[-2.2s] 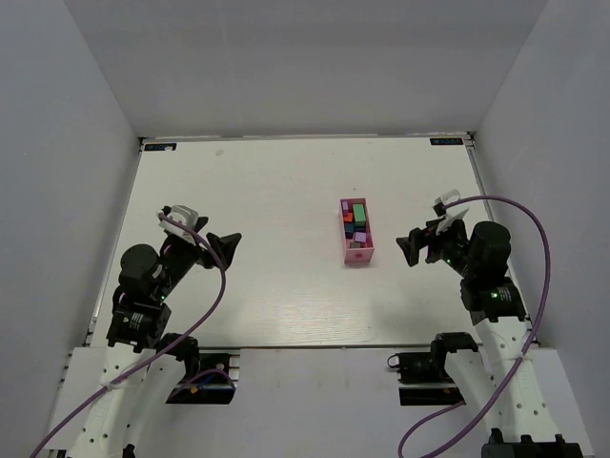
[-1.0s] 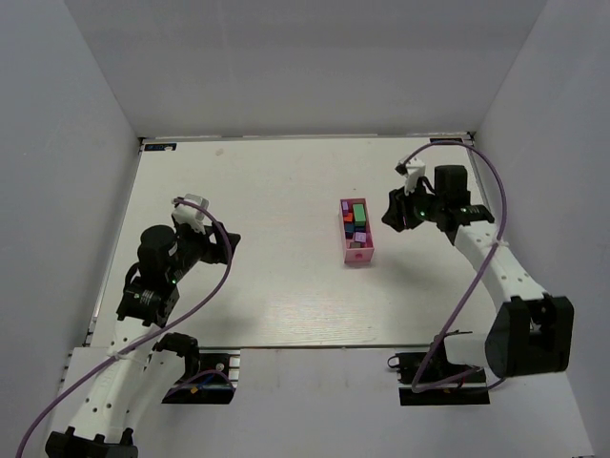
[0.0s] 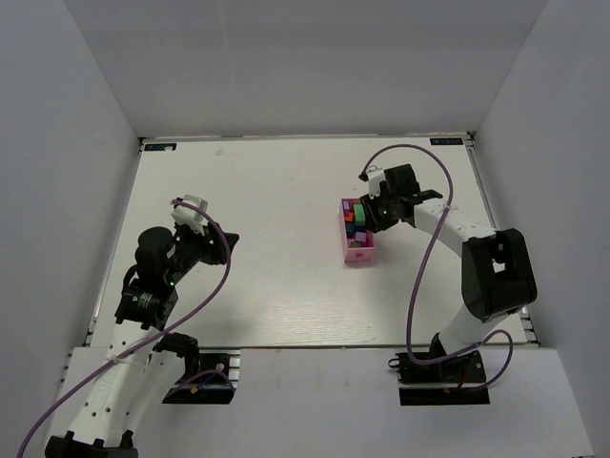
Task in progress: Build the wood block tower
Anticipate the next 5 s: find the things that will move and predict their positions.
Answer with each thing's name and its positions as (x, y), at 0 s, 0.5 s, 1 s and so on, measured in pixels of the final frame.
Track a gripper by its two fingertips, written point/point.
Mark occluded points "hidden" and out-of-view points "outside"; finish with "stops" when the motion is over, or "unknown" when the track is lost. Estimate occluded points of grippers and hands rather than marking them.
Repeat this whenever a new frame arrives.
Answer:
pink box: (356, 231) (357, 232) (360, 228) (367, 216) (375, 212) (373, 216) (370, 221) (369, 224) stops
green notched block: (359, 214) (356, 216) (351, 212) (355, 203) (359, 206) hidden hidden hidden hidden (347, 249) (347, 249)
dark olive cube: (356, 245) (360, 246) (368, 244) (370, 237) hidden hidden hidden hidden hidden hidden hidden
right gripper: (365, 221)/(374, 219) (364, 223)/(371, 221) (366, 221)/(371, 218) (371, 215)/(375, 211) (375, 219)/(378, 211) (370, 219)/(373, 210) (372, 220)/(375, 211) (371, 225)/(376, 216) (368, 229)/(378, 217) (365, 232)/(379, 218) (367, 234)/(380, 221)

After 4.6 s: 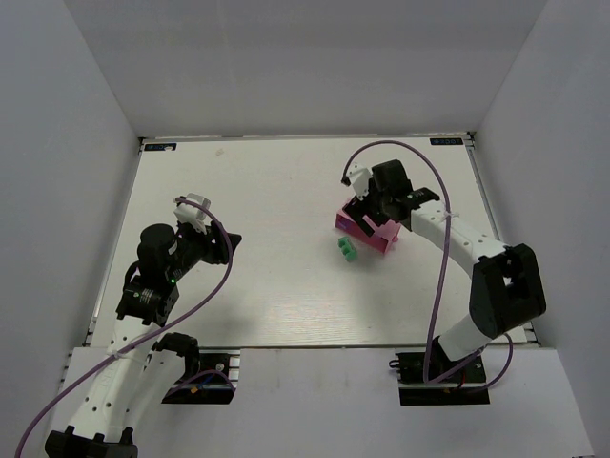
pink box: (368, 228) (368, 227) (368, 226) (367, 226) (367, 225) (368, 225) (369, 224) (368, 211) (369, 205) (370, 197) (369, 193)
right gripper: (365, 233)/(379, 219) (368, 235)/(381, 222) (369, 235)/(381, 224) (370, 235)/(380, 224) (369, 233)/(380, 223) (369, 231)/(379, 221) (368, 230)/(378, 219) (364, 222)/(372, 213) (367, 213)/(374, 204) (370, 201)/(376, 192) (370, 198)/(375, 189)

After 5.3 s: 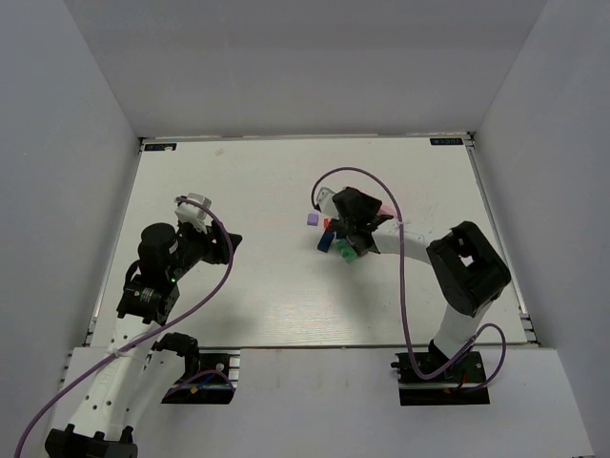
pink box: (367, 205) (388, 192) (407, 200) (401, 207) (402, 210) stops
left gripper: (221, 225)/(242, 237) (221, 225)/(242, 237) (221, 225)/(242, 237) (221, 225)/(242, 237) (221, 225)/(243, 237) (221, 224)/(243, 237) (224, 220)/(245, 237) (243, 215)/(259, 238) (288, 213)/(293, 241) (329, 215)/(318, 245) (332, 225)/(326, 250)
right gripper: (368, 210)/(375, 200) (382, 202)/(389, 195) (401, 200)/(412, 199) (400, 204)/(410, 204) (402, 207)/(418, 209) (411, 199)/(431, 202) (420, 191)/(438, 192) (402, 211)/(416, 213) (376, 225)/(388, 224) (379, 216)/(392, 221) (383, 212)/(395, 219)

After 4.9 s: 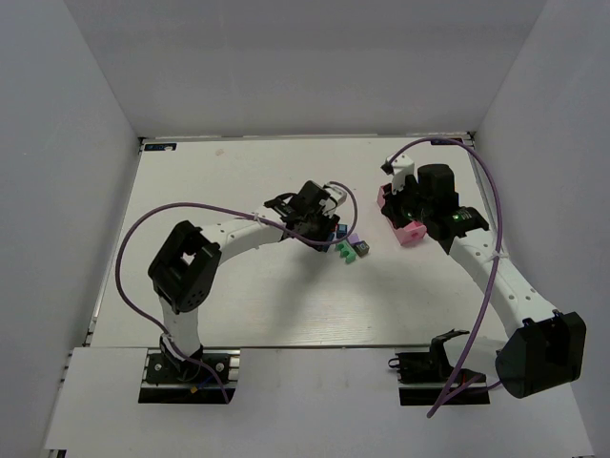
dark blue rectangular block: (326, 240) hidden hidden hidden hidden hidden (301, 241) stops
left gripper: (335, 221)/(322, 250) (322, 234)/(336, 249) (318, 237)/(336, 248) (320, 238)/(331, 245) (305, 239)/(313, 246) (299, 235)/(301, 246) (302, 234)/(300, 246) (302, 234)/(302, 247) (303, 234)/(303, 246) (303, 228)/(303, 250) (303, 208)/(306, 235)

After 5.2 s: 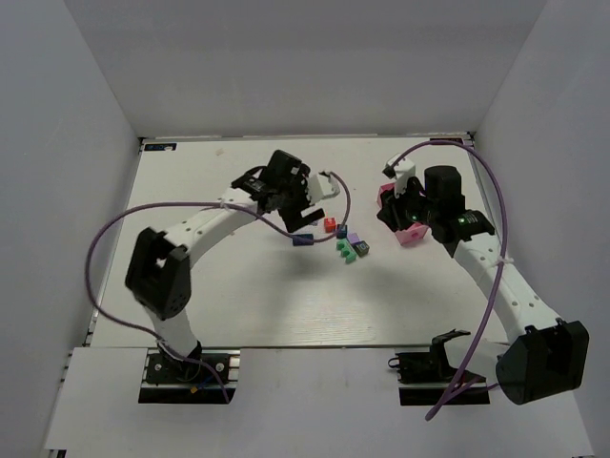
green notched block: (346, 251) (346, 251) (346, 251) (346, 251) (346, 251) (346, 251) (346, 251) (346, 252) hidden hidden (332, 247)
left gripper: (303, 198)/(307, 225) (261, 205)/(285, 214) (250, 227)/(273, 237) stops
right gripper: (378, 217)/(391, 221) (355, 239)/(369, 236) (341, 250)/(355, 244) (339, 251)/(353, 244) (339, 253)/(354, 245) (339, 253)/(354, 245) (340, 254)/(353, 247) (340, 256)/(350, 249) (338, 259)/(346, 249) (335, 255)/(342, 245) (331, 253)/(335, 241)

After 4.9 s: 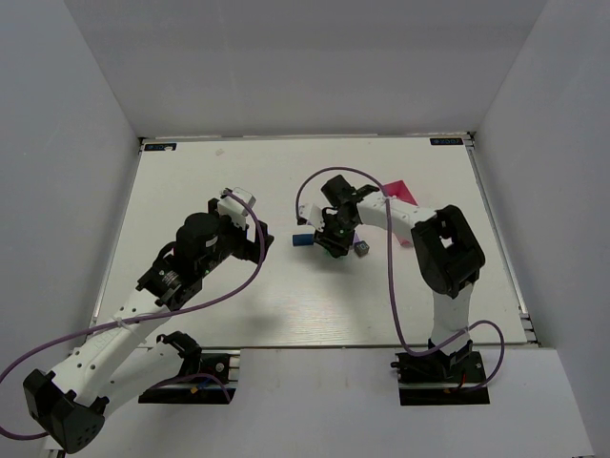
right gripper: (332, 254)/(335, 241) (331, 250)/(333, 238) (330, 245)/(331, 234) (330, 244)/(330, 232) (331, 244)/(331, 233) (330, 243)/(330, 232) (330, 246)/(330, 228) (332, 243)/(332, 223) (340, 232)/(340, 211) (348, 227)/(356, 217) (341, 235)/(352, 225)

